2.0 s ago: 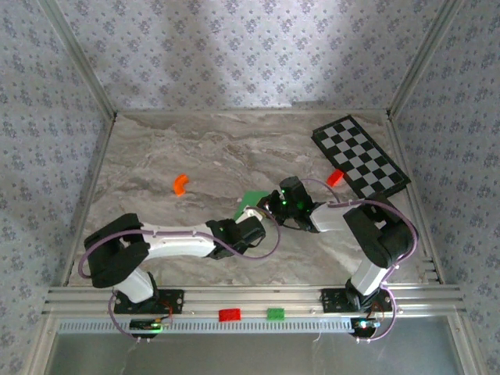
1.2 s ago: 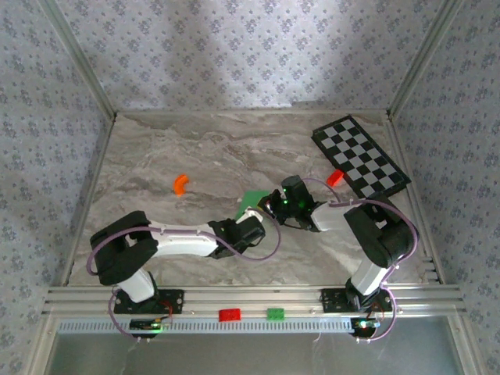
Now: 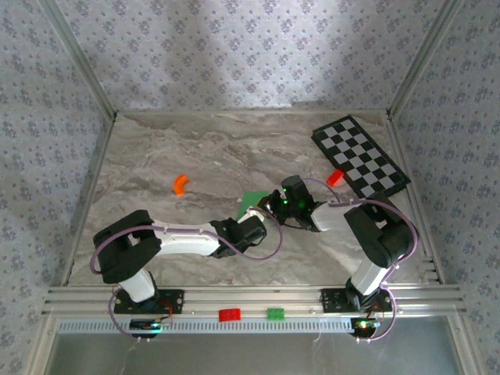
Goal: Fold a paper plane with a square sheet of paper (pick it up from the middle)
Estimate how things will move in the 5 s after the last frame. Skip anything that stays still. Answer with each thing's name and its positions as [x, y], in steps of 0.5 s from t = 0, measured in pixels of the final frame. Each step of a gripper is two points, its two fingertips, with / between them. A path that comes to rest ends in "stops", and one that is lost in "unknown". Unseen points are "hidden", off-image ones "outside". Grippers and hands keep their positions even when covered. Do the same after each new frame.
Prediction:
robot's left gripper: [239, 228]/[240, 229] [239, 228]/[240, 228] [238, 227]/[239, 227] [244, 229]/[244, 230] [249, 233]/[249, 233] [252, 231]/[252, 231] stops
robot's right gripper: [258, 206]/[258, 206] [260, 203]/[263, 207] [290, 197]/[297, 205] [294, 205]/[301, 213] [288, 207]/[295, 215] [272, 210]/[278, 214] [263, 212]/[266, 214] [257, 207]/[258, 208] stops

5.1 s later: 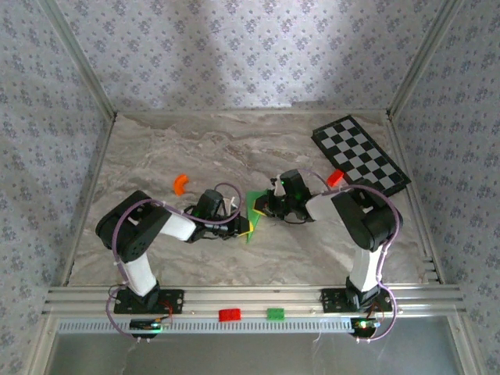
robot's left gripper: [252, 229]/[252, 228] [252, 228]/[252, 228] [248, 234]/[250, 233] [246, 240]/[249, 239] [253, 218]/[253, 218] [260, 219]/[260, 219] [257, 225]/[257, 225] [253, 229]/[253, 229] [242, 243]/[242, 243] [236, 243]/[236, 243] [250, 234]/[251, 234]

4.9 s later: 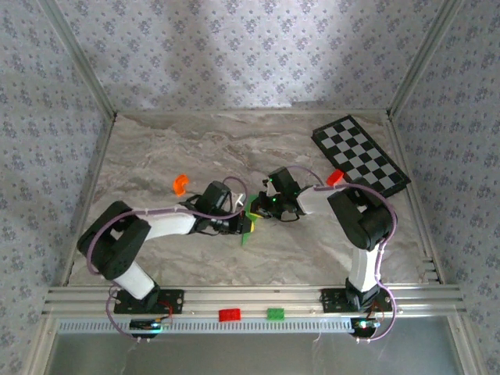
robot's left gripper: [252, 229]/[253, 229] [241, 247]/[241, 247] [245, 224]/[246, 224] [250, 222]/[250, 222] [246, 232]/[246, 232] [246, 233]/[246, 233] [246, 233]/[246, 233] [246, 234]/[247, 234] [250, 230]/[250, 230] [257, 229]/[257, 229] [244, 242]/[244, 242]
robot's right gripper: [251, 212]/[252, 212] [251, 212]/[252, 213] [250, 212]/[251, 212] [250, 212]/[251, 212] [258, 203]/[259, 204] [253, 219]/[253, 220] [268, 205]/[269, 205] [260, 208]/[261, 208] [261, 212]/[261, 212] stops

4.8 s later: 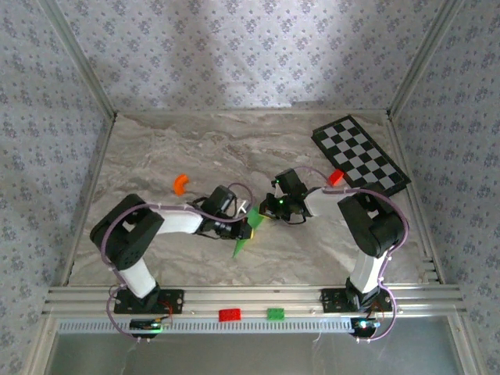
robot's left gripper: [251, 236]/[252, 236] [235, 250]/[235, 250] [227, 223]/[232, 221] [237, 222]/[241, 221] [243, 226]/[248, 225] [248, 227]/[252, 226] [244, 215]/[244, 215] [237, 218]/[237, 218] [238, 218]/[238, 218] [233, 220]/[241, 220] [232, 221]/[242, 220]
robot's right gripper: [261, 213]/[262, 213] [261, 213]/[262, 213] [264, 203]/[270, 206] [264, 220]/[269, 222] [263, 221]/[266, 222] [264, 222]/[267, 223] [266, 212]/[274, 216] [252, 206]/[261, 211] [247, 214]/[251, 216] [250, 216]/[250, 216] [250, 217]/[251, 217]

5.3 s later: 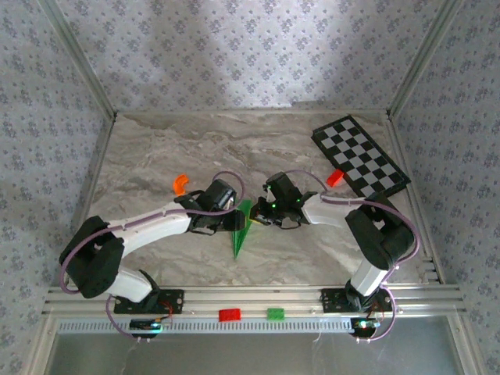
robot's left gripper: [230, 223]/[241, 223] [232, 225]/[243, 225] [233, 231]/[244, 231] [235, 235]/[245, 235] [238, 235]/[243, 235] [240, 235]/[242, 235] [237, 228]/[239, 228] [235, 228]/[238, 228] [235, 228]/[241, 229] [232, 229]/[243, 229] [230, 228]/[243, 228]
robot's right gripper: [250, 218]/[251, 218] [251, 218]/[251, 219] [251, 218]/[251, 218] [251, 218]/[251, 218] [251, 217]/[251, 218] [251, 217]/[252, 217] [264, 207]/[271, 211] [280, 211]/[287, 216] [281, 212]/[288, 218] [283, 213]/[290, 219] [285, 212]/[293, 218]

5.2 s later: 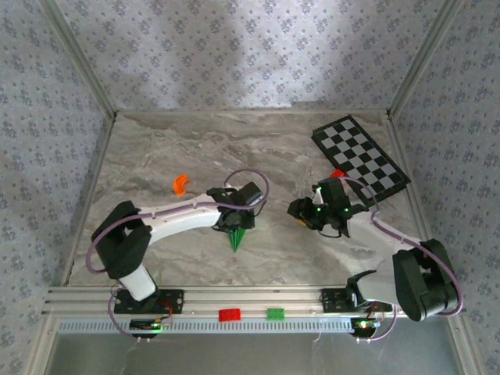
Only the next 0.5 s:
robot's left gripper: [230, 221]/[246, 220] [175, 194]/[201, 189]
robot's right gripper: [289, 212]/[296, 218] [328, 186]/[351, 193]

